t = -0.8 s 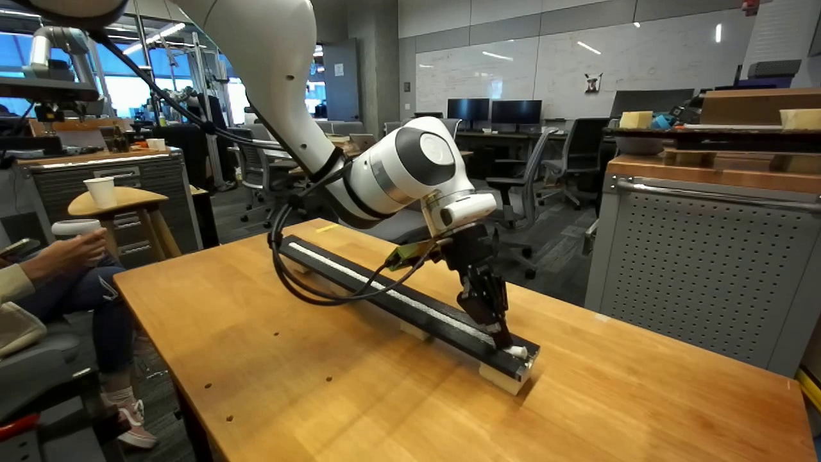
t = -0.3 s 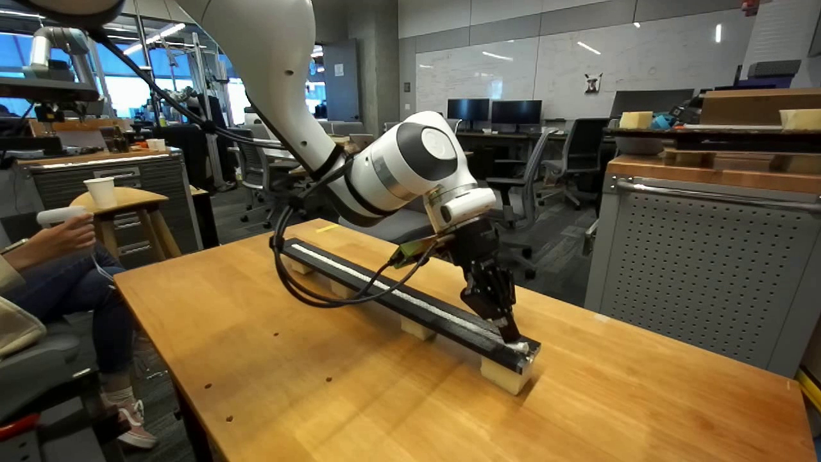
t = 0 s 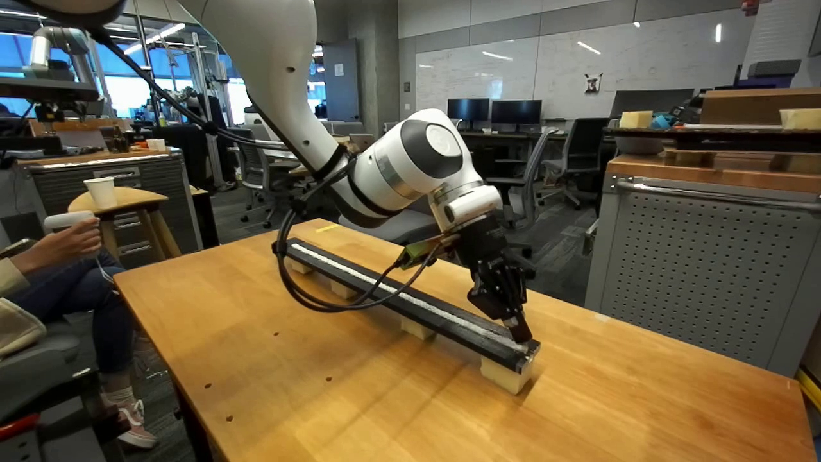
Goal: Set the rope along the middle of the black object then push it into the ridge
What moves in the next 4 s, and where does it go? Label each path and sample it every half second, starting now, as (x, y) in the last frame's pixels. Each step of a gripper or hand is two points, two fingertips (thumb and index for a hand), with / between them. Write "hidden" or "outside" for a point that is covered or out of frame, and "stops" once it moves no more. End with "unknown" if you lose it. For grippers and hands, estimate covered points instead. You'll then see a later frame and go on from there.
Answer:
human hand: (90, 218)/(100, 222) (97, 230)/(107, 234) (100, 240)/(110, 244) (89, 214)/(100, 219) (83, 178)/(93, 182) (75, 142)/(85, 145) (34, 120)/(44, 123) outside outside
gripper: (526, 341)/(526, 341) (529, 345)/(530, 345) (526, 359)/(526, 359) (527, 355)/(527, 355) (525, 319)/(525, 319) (497, 268)/(497, 268) (450, 232)/(451, 232) (390, 219)/(390, 219) (337, 221)/(335, 220)

